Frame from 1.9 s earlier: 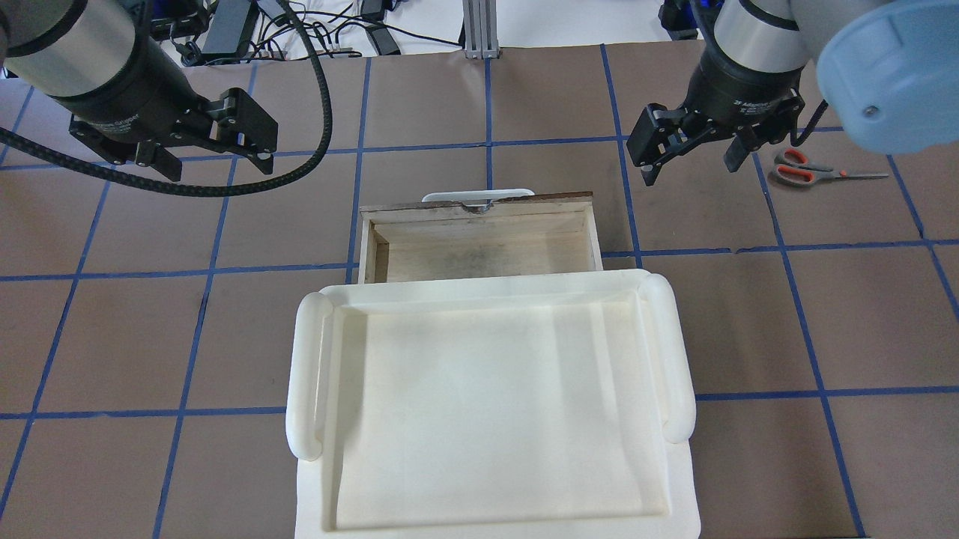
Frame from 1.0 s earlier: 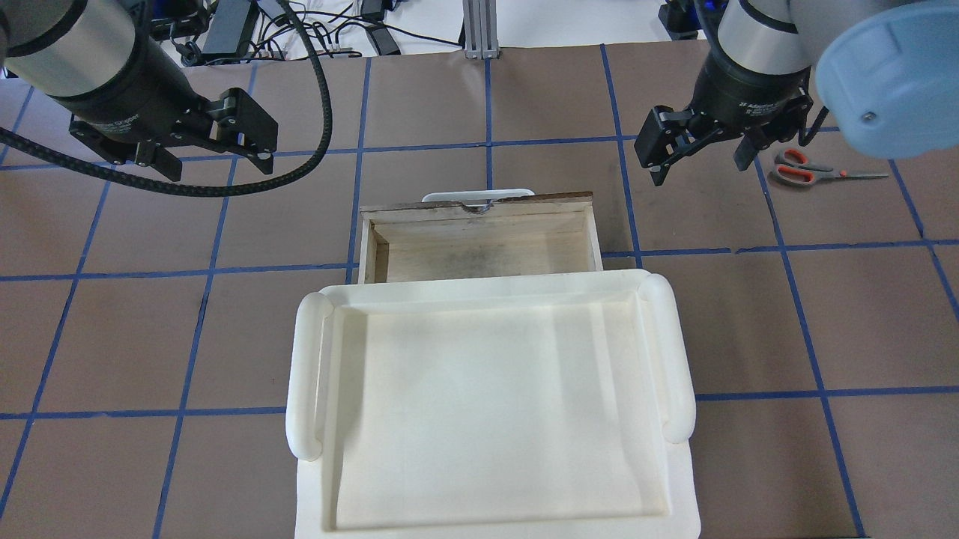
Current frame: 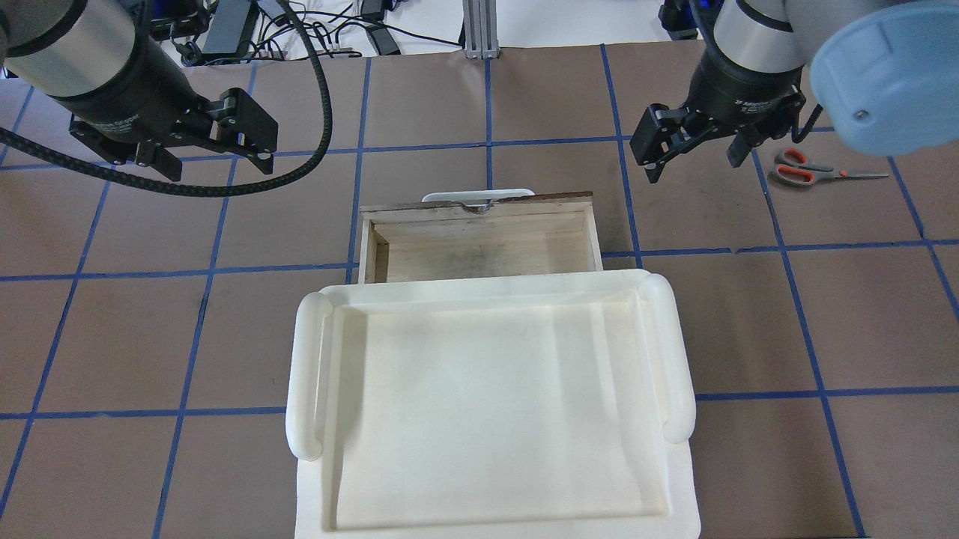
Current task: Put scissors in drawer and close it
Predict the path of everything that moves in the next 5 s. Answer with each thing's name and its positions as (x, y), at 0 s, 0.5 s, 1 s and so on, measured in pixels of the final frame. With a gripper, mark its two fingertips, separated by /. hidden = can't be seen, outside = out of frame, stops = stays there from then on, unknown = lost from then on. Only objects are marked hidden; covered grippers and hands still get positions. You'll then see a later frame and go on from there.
right gripper: (653, 181)/(734, 165) (662, 169)/(740, 149) (718, 162)/(779, 133) (800, 158)/(835, 127) (839, 164)/(860, 134) (844, 177)/(862, 147) (843, 183)/(858, 154) (834, 184)/(849, 157) (829, 188)/(842, 161) (829, 181)/(839, 159) (829, 171)/(837, 155)

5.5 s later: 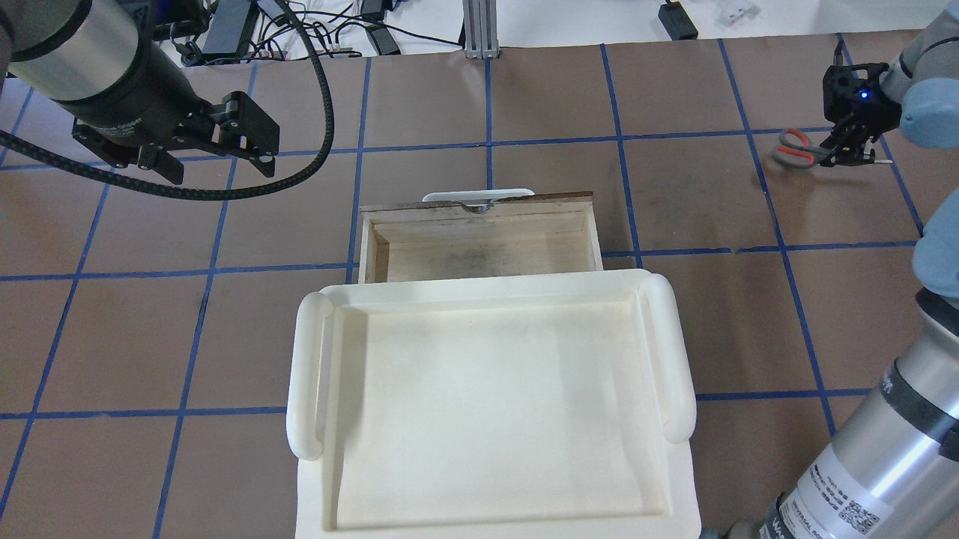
scissors with orange and grey handles: (826, 153) (745, 147) (665, 141) (585, 135) (519, 175) (485, 215) (483, 243) (485, 264) (490, 271) stops
left gripper: (177, 181)/(270, 175) (178, 183)/(270, 176) (179, 184)/(271, 177) (180, 186)/(271, 178) (179, 186)/(271, 179) (178, 186)/(271, 180) (178, 187)/(271, 181) (179, 187)/(271, 181) (181, 189)/(272, 183) (191, 174)/(281, 169) (209, 144)/(296, 139)
right gripper: (829, 162)/(835, 151) (750, 157)/(754, 145) (672, 153)/(674, 139) (594, 148)/(594, 133) (532, 185)/(530, 171) (500, 223)/(497, 209) (498, 253)/(495, 239) (498, 274)/(495, 260) (498, 280)/(494, 264) (509, 254)/(522, 234) (534, 203)/(580, 180)

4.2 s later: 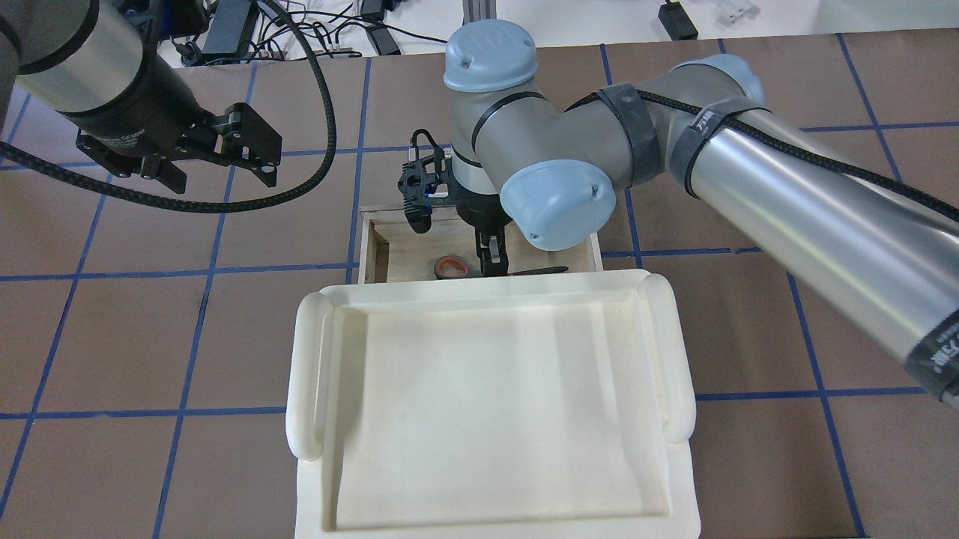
left gripper: (181, 190)/(273, 184) (199, 160)/(288, 155) (217, 130)/(303, 125) (259, 110)/(338, 106) (295, 99)/(368, 95) (358, 125)/(424, 120) (411, 156)/(472, 152) (434, 180)/(494, 177) (436, 191)/(497, 188) (433, 196)/(495, 193) (429, 203)/(493, 200)
right gripper: (496, 281)/(491, 264) (521, 230)/(549, 209) (545, 179)/(607, 154) (599, 154)/(670, 135) (645, 140)/(719, 126) (667, 145)/(745, 129) (677, 150)/(758, 133) stops

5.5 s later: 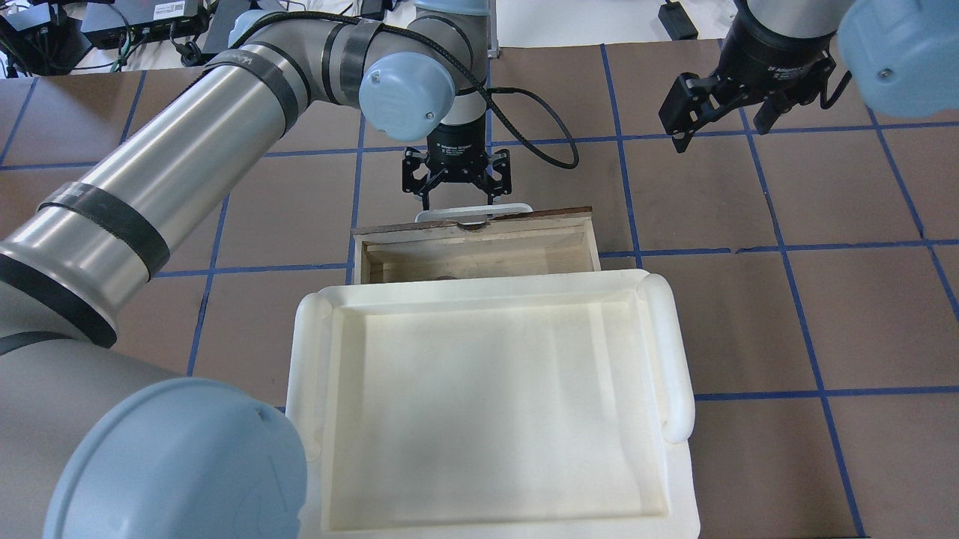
wooden drawer with white handle: (477, 268) (477, 276) (477, 287) (477, 287) (477, 287) (477, 287) (479, 294) (479, 303) (480, 313) (482, 326) (481, 336)
left gripper: (426, 210)/(490, 207) (421, 219)/(487, 216) (417, 228)/(483, 226) (423, 224)/(488, 223) (431, 223)/(496, 222) (435, 228)/(502, 227) (434, 235)/(502, 233) (430, 243)/(499, 242) (429, 253)/(498, 251) (432, 266)/(502, 265) (429, 275)/(498, 273)

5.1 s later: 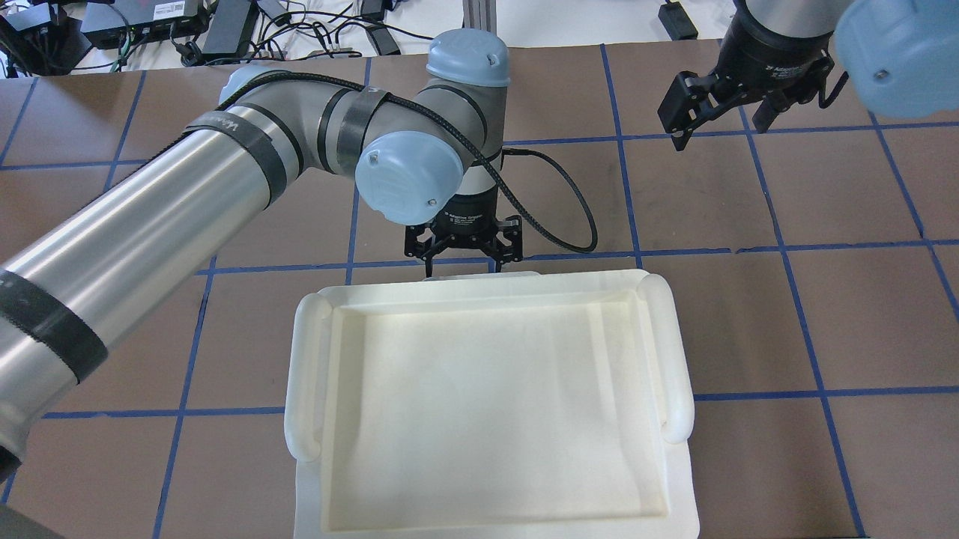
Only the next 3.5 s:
left gripper: (429, 275)/(498, 274) (427, 281)/(498, 279) (425, 288)/(496, 286) (424, 289)/(496, 287) (400, 252)/(471, 257) (325, 220)/(404, 223) (245, 189)/(332, 187) (166, 157)/(259, 152)

